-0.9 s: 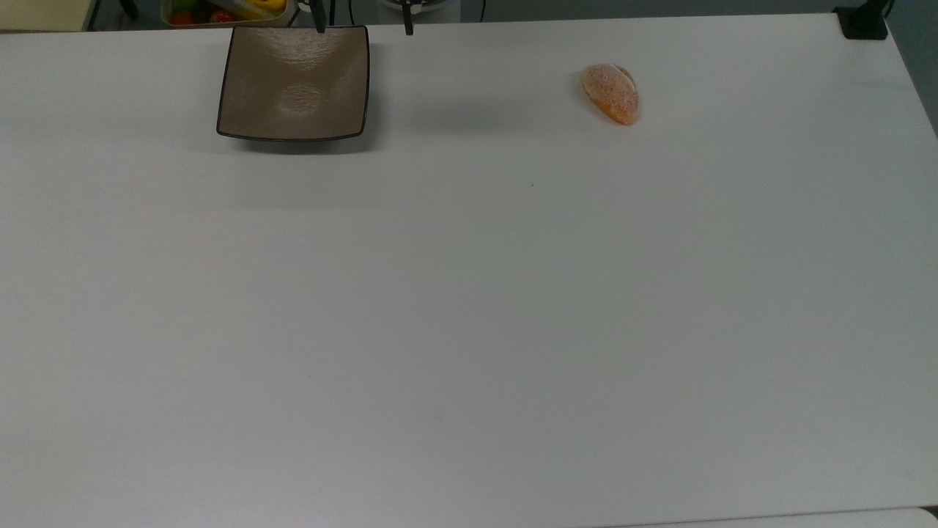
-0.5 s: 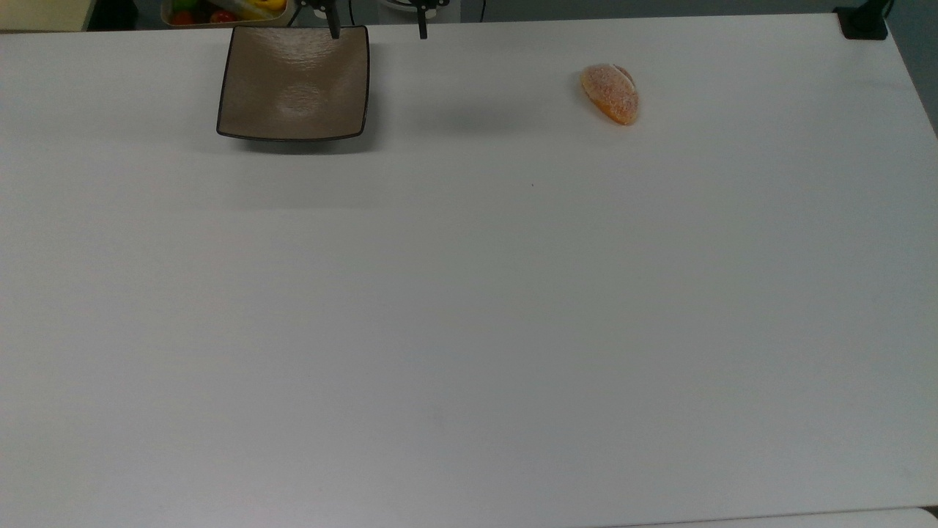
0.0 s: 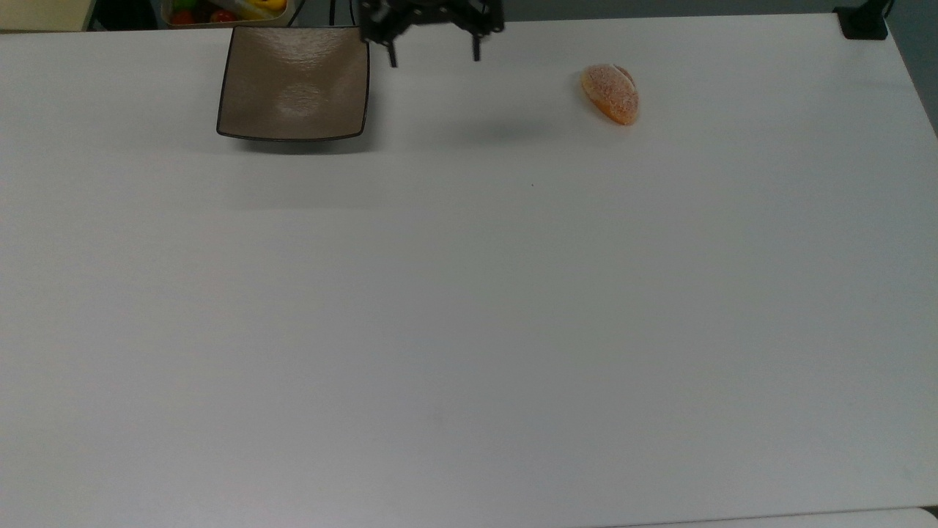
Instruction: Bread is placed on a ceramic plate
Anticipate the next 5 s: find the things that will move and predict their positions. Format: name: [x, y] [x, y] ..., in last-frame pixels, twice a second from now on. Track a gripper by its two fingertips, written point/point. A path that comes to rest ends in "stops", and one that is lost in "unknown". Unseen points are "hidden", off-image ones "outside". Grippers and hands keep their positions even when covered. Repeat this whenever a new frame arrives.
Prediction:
bread roll: [610, 94] [610, 94] [610, 94] [610, 94] [610, 94] [612, 94] [599, 90] [512, 102] [418, 96] [323, 90] [294, 89]
gripper: [398, 59]/[473, 53] [502, 67]/[564, 50] [567, 47]/[616, 24] [591, 63]/[634, 37] [595, 97]/[632, 74] [606, 98]/[623, 87] [586, 94]/[608, 85] [496, 100]/[524, 97] [400, 91]/[431, 90] [320, 84]/[351, 85] [278, 80]/[309, 78]

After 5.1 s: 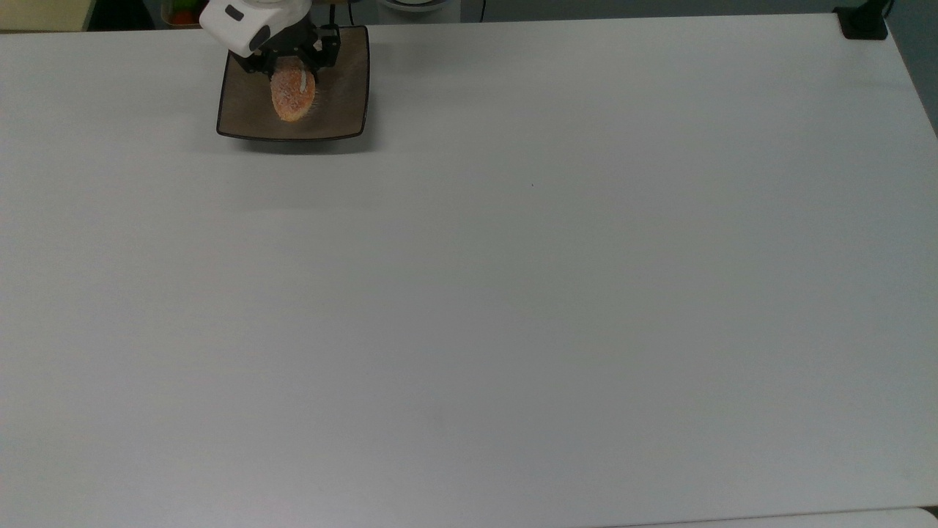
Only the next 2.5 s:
gripper: [278, 82]/[313, 80] [277, 88]/[322, 84] [263, 86]/[325, 81] [232, 67]/[304, 69] [281, 25]/[360, 28] [338, 46]/[415, 50]

